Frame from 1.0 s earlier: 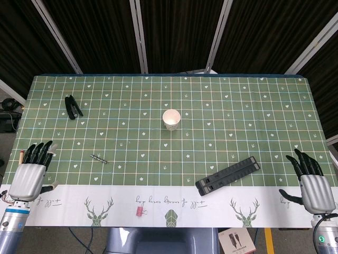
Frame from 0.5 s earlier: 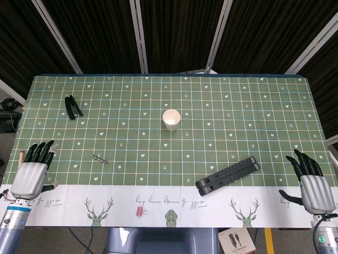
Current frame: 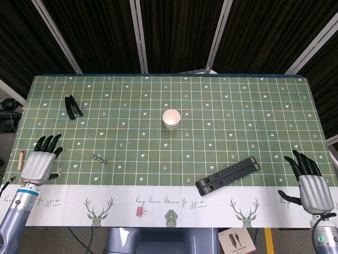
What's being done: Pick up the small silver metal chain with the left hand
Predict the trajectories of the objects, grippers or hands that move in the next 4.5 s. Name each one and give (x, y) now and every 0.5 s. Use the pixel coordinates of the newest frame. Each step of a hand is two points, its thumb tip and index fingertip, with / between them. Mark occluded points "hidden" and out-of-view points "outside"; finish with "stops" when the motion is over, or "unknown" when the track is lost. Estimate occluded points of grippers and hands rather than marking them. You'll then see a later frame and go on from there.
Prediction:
small silver metal chain: (99, 159) (99, 159) (99, 159) (99, 159) (99, 159) (100, 157) (102, 151) (109, 147) (112, 148) hidden
left robot hand: (61, 169)/(62, 149) (75, 161)/(78, 148) (79, 159)/(82, 150) (85, 158)/(88, 150) (90, 158)/(93, 151) (92, 158)/(94, 152) (94, 152)/(97, 146) (104, 148)/(109, 143) (114, 153)/(120, 148) (119, 158)/(125, 155)

